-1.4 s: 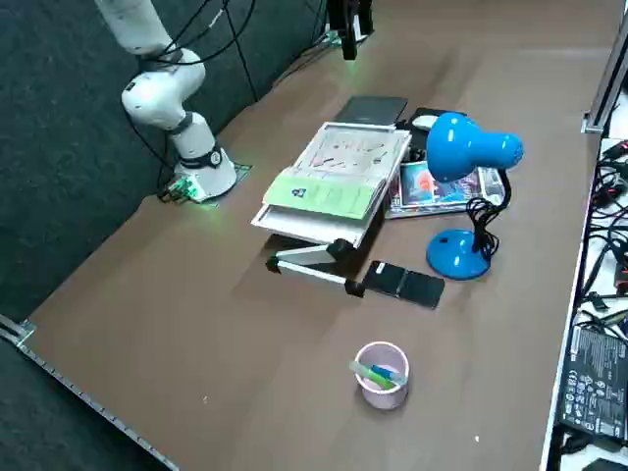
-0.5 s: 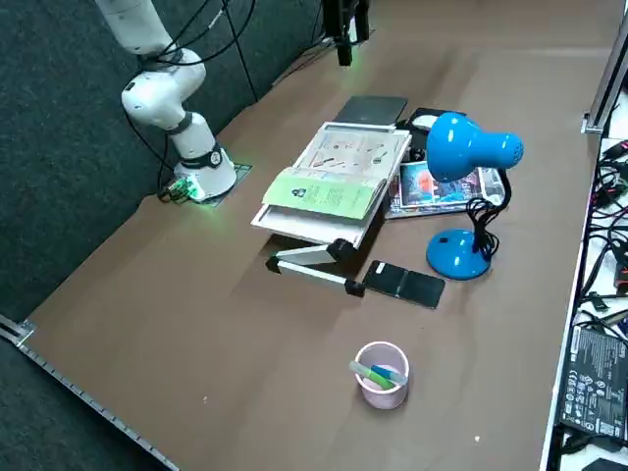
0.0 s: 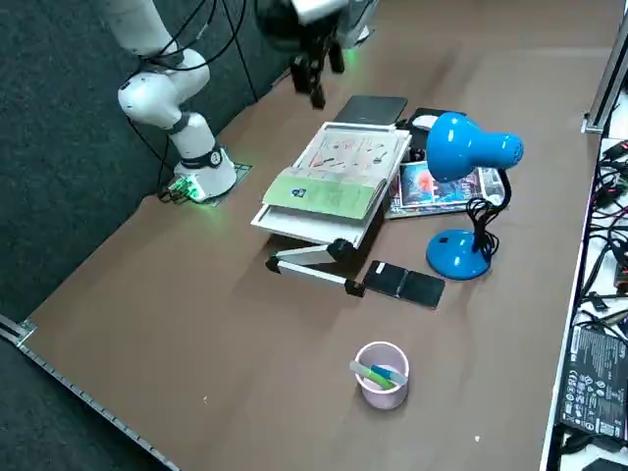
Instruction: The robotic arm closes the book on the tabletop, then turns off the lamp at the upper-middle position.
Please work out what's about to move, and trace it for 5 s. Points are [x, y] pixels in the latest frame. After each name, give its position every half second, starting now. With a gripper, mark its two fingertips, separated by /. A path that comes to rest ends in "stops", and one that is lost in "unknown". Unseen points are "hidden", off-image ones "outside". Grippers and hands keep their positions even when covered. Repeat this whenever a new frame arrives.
gripper: [317, 111]/[336, 76] [303, 168]/[319, 127] [299, 202]/[312, 160] [303, 215]/[314, 174] [305, 227]/[314, 188] [312, 228]/[319, 191] [320, 227]/[326, 194] [327, 217]/[330, 195] [334, 199]/[334, 197] [332, 171]/[332, 170] [330, 154]/[330, 153]

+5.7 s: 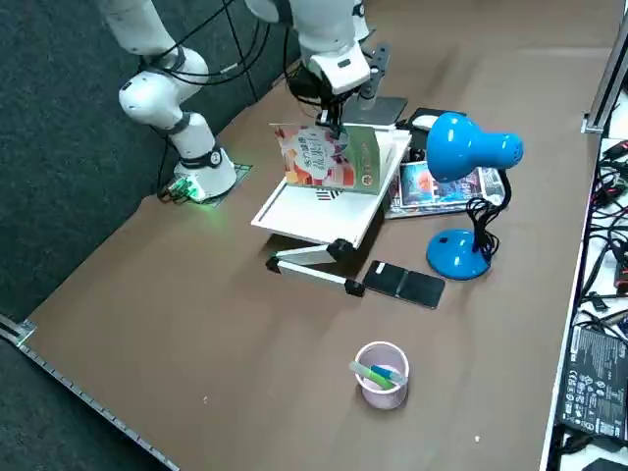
gripper: [336, 134]/[336, 134] [346, 135]/[346, 134] [353, 135]/[353, 134] [356, 131]/[356, 130] [348, 121]/[348, 120] [353, 127]/[353, 127] [355, 129]/[355, 129] [358, 129]/[358, 129] [359, 130]/[359, 130] [355, 129]/[359, 130] [357, 92]/[367, 95]

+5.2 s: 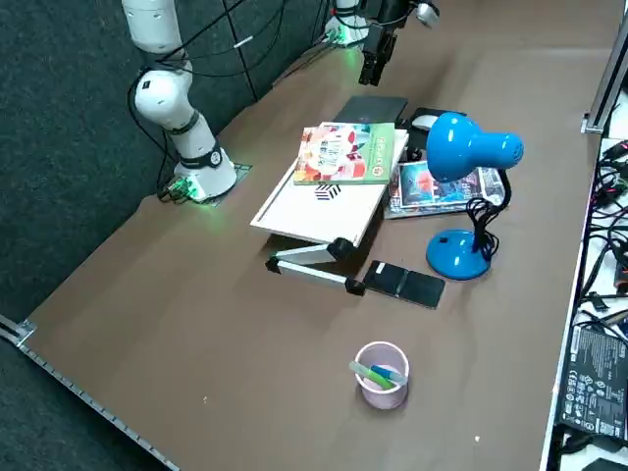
gripper: [363, 84]/[373, 86] [378, 102]/[385, 101] [410, 133]/[411, 132] [434, 166]/[434, 166] [442, 197]/[442, 197] [448, 212]/[448, 212] [446, 224]/[446, 224] [446, 229]/[446, 228] [446, 234]/[446, 234] stops

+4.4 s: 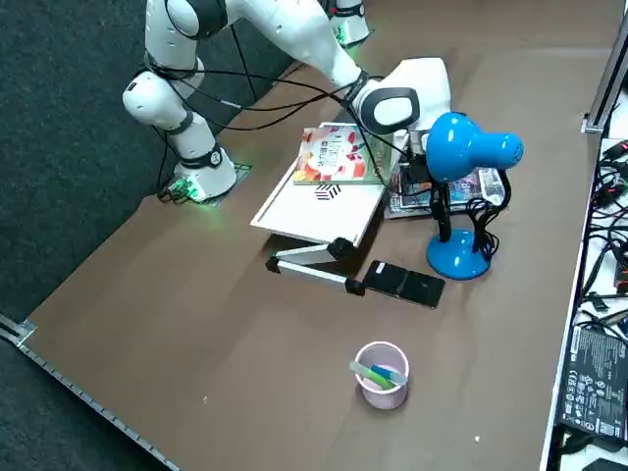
gripper: [447, 235]/[447, 235] [448, 233]/[448, 233] [447, 234]/[447, 234] [447, 235]/[447, 235] [447, 235]/[447, 235] [450, 235]/[450, 234] [453, 233]/[453, 233] [457, 226]/[457, 226] [464, 202]/[464, 201] [461, 160]/[461, 160] [442, 129]/[443, 129]

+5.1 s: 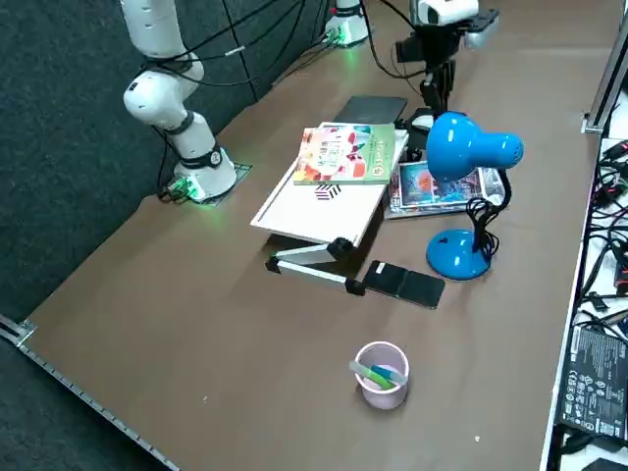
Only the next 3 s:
gripper: [439, 124]/[439, 124] [417, 101]/[418, 101] [397, 95]/[398, 94] [383, 90]/[383, 89] [370, 86]/[370, 85] [349, 69]/[360, 52] [335, 54]/[353, 32]

